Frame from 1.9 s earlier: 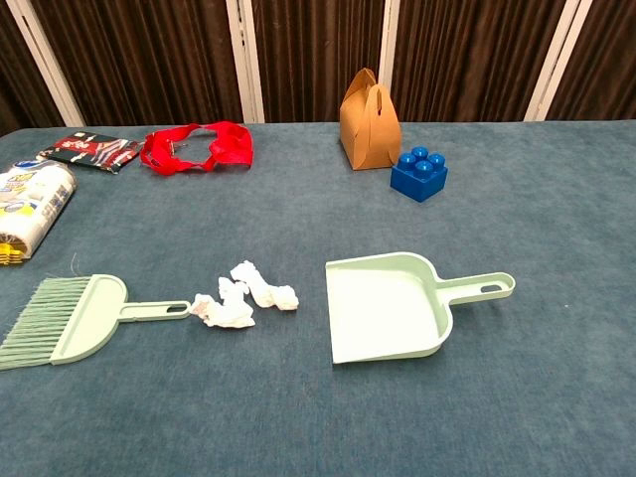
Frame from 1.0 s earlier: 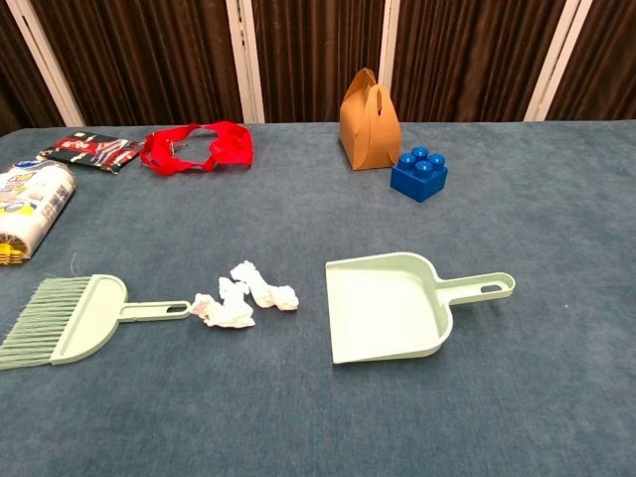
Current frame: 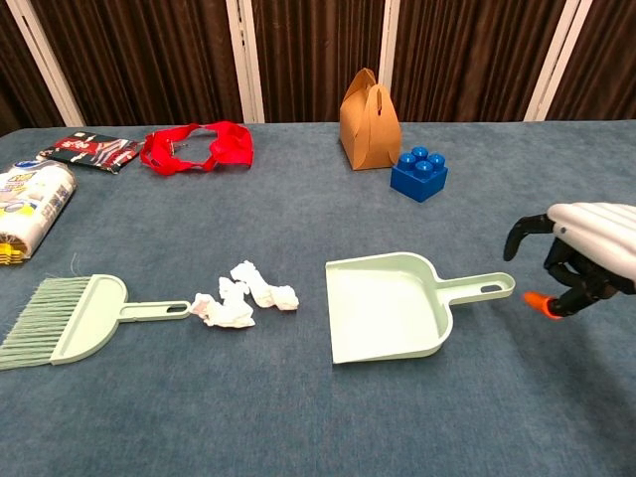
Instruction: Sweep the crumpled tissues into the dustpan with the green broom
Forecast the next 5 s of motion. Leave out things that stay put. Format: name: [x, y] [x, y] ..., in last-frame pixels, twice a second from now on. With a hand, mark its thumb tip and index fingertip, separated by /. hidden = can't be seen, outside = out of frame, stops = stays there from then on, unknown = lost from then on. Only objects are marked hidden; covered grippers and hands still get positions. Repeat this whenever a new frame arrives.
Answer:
green dustpan: [397, 305] [393, 305] [384, 304] [380, 306] [380, 305] [388, 297] [409, 287] [410, 285] [421, 288] [421, 293] [422, 294]
left robot hand: outside outside outside outside outside outside outside [2, 238]/[35, 185] [76, 279]/[101, 242] [120, 309]/[140, 279] [132, 322]/[147, 297]
right robot hand: [525, 296]/[508, 258] [504, 297]/[492, 268] [486, 303]/[477, 277] [479, 306]/[465, 273] [472, 310]/[457, 274] [474, 298]/[466, 273] [494, 280]/[484, 256] [495, 279]/[485, 255] [506, 282]/[494, 258] [506, 287]/[494, 263] [506, 288]/[495, 264]

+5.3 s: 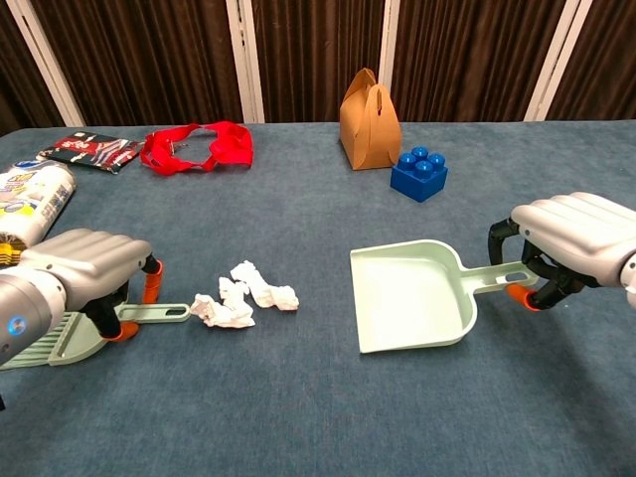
green hand broom: [77, 322] [122, 295] [174, 278] [216, 276] [240, 265] [244, 243] [244, 225] [211, 183] [167, 210] [151, 240] [160, 254]
green dustpan: [422, 294] [420, 294] [410, 287] [408, 279] [406, 278] [405, 281] [408, 280] [409, 284] [409, 288] stops
left robot hand: [136, 327]/[148, 305] [175, 288]/[184, 266] [219, 266]/[225, 242] [259, 263]/[264, 239] [285, 256]/[290, 237] [287, 232]/[295, 221] [283, 199]/[292, 195] [236, 151]/[248, 148] [186, 179]/[199, 180] [156, 205]/[167, 203] [163, 217]/[172, 214]
right robot hand: [507, 288]/[496, 264] [504, 284]/[492, 261] [494, 266]/[481, 244] [494, 256]/[479, 234] [491, 257]/[478, 236] [489, 259]/[476, 238] [494, 260]/[480, 238] [495, 260]/[481, 238] [496, 267]/[482, 245] stops

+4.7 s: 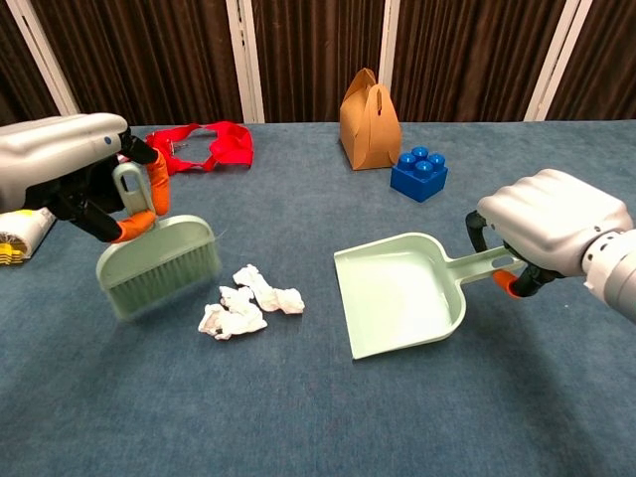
green hand broom: [157, 254] [167, 264] [191, 297] [212, 279] [252, 263] [321, 245] [260, 209] [239, 225] [281, 252] [319, 255] [357, 242]
green dustpan: [408, 292] [412, 290] [416, 288] [417, 290] [416, 289] [422, 292] [424, 291] [422, 294] [425, 294] [424, 295] [416, 300]
crumpled pink-stained tissue: [233, 316] [233, 316] [235, 315] [248, 309] [282, 303] [359, 291] [352, 302] [350, 306] [350, 306] [357, 307] [391, 309]
crumpled white tissue: [269, 291] [269, 291] [270, 291] [271, 290] [301, 292] [369, 277] [363, 279] [361, 280] [361, 280] [368, 281] [407, 286]
left robot hand: [152, 216]/[161, 212] [181, 224]/[183, 219] [234, 245]/[207, 233] [245, 231]/[216, 217] [288, 223]/[256, 204] [352, 204]/[317, 187] [290, 169]/[253, 150] [272, 189]/[240, 168] [321, 219]/[294, 200] [368, 221]/[340, 203] [394, 200]/[363, 184]
right robot hand: [495, 274]/[482, 251] [499, 269]/[485, 247] [502, 270]/[490, 248] [505, 268]/[491, 247] [502, 272]/[490, 250] [507, 273]/[494, 251] [510, 276]/[496, 254] [507, 281]/[494, 260] [509, 282]/[496, 261] [509, 280]/[495, 259] [501, 284]/[488, 261]

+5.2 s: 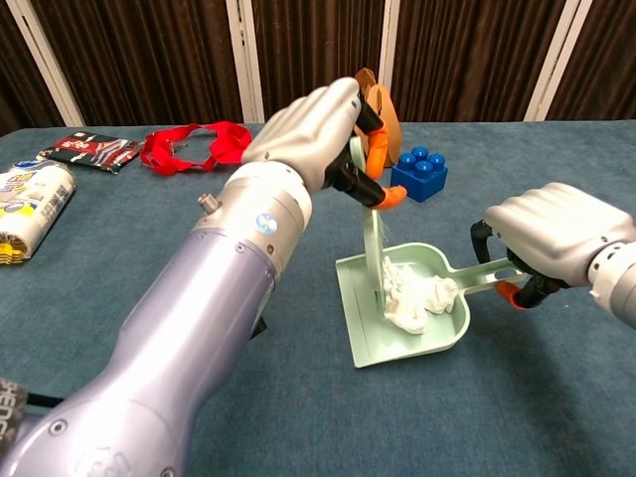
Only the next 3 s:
green hand broom: [372, 236] [346, 195] [278, 158] [201, 159] [148, 191] [172, 240] [197, 254]
crumpled pink-stained tissue: [404, 310] [396, 313] [390, 316] stops
left robot hand: [404, 192]/[373, 177] [376, 150]/[338, 133] [305, 111]/[264, 91] [231, 118]/[193, 95] [167, 148]/[161, 115] [129, 166]/[178, 95] [70, 195]/[137, 76]
right robot hand: [498, 285]/[485, 262] [508, 287]/[495, 265] [509, 293]/[494, 271] [518, 293]/[487, 251] [529, 287]/[477, 215] [533, 287]/[482, 214] [565, 274]/[515, 196]

